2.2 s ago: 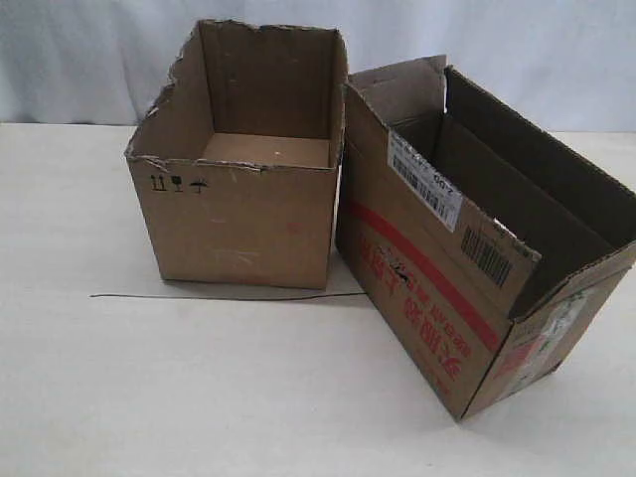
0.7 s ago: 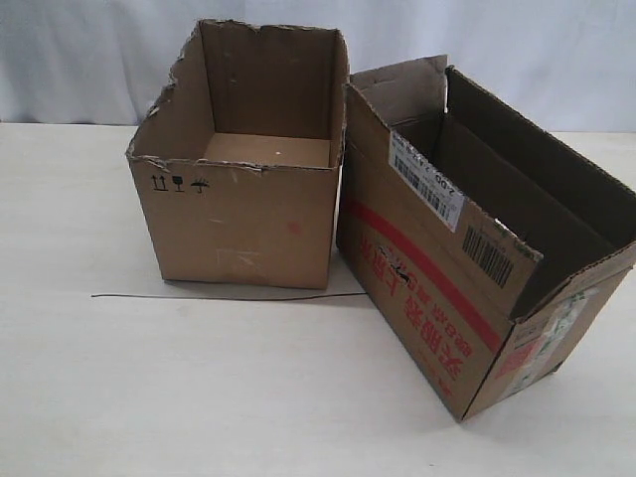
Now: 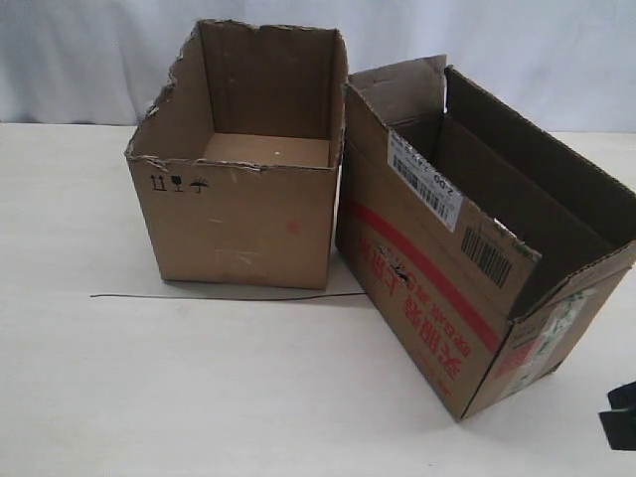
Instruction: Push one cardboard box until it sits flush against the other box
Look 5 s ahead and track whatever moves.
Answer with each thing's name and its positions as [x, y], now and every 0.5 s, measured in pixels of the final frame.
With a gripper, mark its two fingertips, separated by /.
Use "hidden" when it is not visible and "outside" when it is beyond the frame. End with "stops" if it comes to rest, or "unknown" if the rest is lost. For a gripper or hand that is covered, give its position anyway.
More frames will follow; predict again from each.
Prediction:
cardboard box with red print: [481, 236] [481, 236] [469, 221] [455, 197] [447, 186] [442, 179] [432, 170] stops
robot's right gripper: [619, 407]/[625, 405] [559, 346]/[564, 345] [533, 320]/[538, 319] [497, 296]/[501, 296] [481, 268]/[486, 269] [473, 247]/[477, 248] [436, 255]/[440, 256] [415, 243]/[419, 243] [492, 112]/[496, 112] [588, 99]/[593, 100] [511, 263]/[515, 261]

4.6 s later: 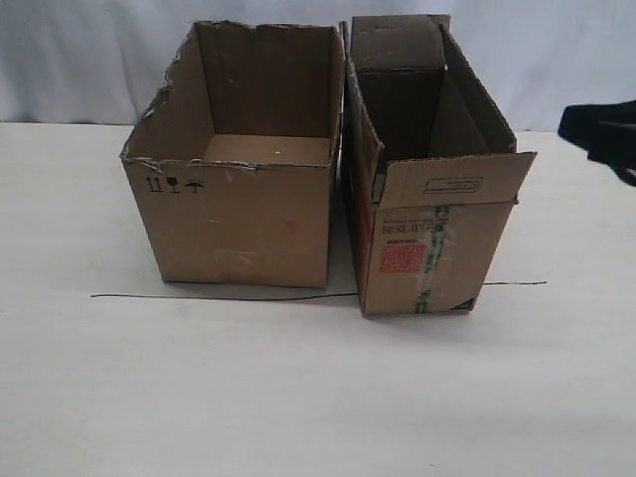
cardboard box with red print: [429, 166] [429, 166] [425, 159] [422, 154] [422, 152] [422, 152] [422, 152] [422, 152] [414, 152] [409, 152] [408, 152]
robot's right gripper: [563, 115]/[568, 115] [481, 274]/[486, 272] [426, 258]/[430, 257] [415, 221]/[419, 220] [558, 59]/[564, 58] outside [549, 211]/[551, 213] [492, 206]/[493, 208] [464, 193]/[465, 194] [463, 183]/[464, 184] [526, 144]/[530, 145]

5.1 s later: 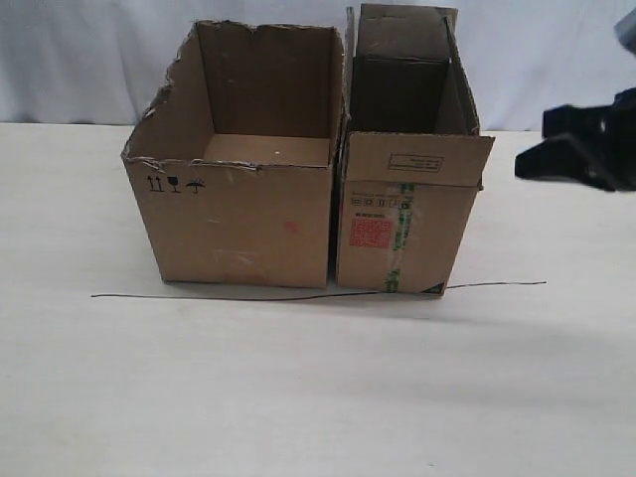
robot's right gripper: [515, 178]/[519, 179] [522, 271]/[527, 271] [485, 248]/[489, 249] [467, 222]/[471, 223] [479, 201]/[483, 202] [559, 174]/[564, 174] outside outside outside outside outside

